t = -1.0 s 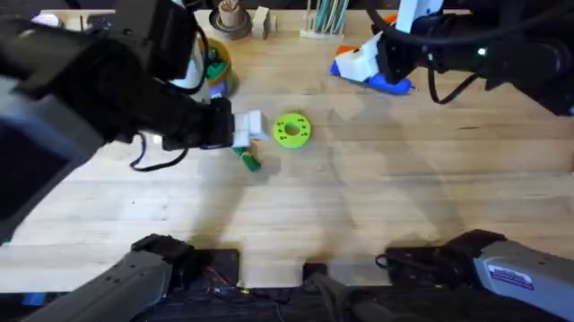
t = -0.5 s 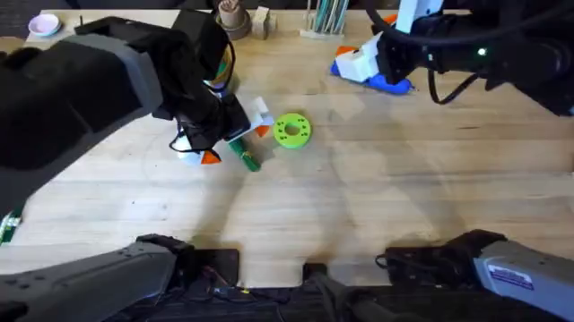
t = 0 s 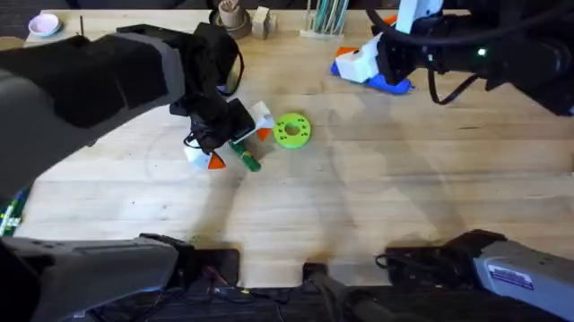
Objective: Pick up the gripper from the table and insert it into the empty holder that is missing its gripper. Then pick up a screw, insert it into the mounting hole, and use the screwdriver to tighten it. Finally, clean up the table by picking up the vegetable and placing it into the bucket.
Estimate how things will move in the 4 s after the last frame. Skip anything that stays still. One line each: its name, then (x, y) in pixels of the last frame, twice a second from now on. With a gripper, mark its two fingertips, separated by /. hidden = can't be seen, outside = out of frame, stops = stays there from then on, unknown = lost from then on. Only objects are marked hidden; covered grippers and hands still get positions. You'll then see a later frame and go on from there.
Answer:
green toy vegetable: (245, 156) (245, 156) (243, 157) hidden hidden hidden hidden hidden (192, 63)
left gripper: (264, 140)/(223, 166) (256, 140)/(217, 166) (250, 149)/(224, 169) (235, 121)/(213, 138) (219, 84)/(196, 100) (207, 62)/(184, 78) (203, 56)/(179, 73) (199, 51)/(169, 72) (191, 43)/(151, 67)

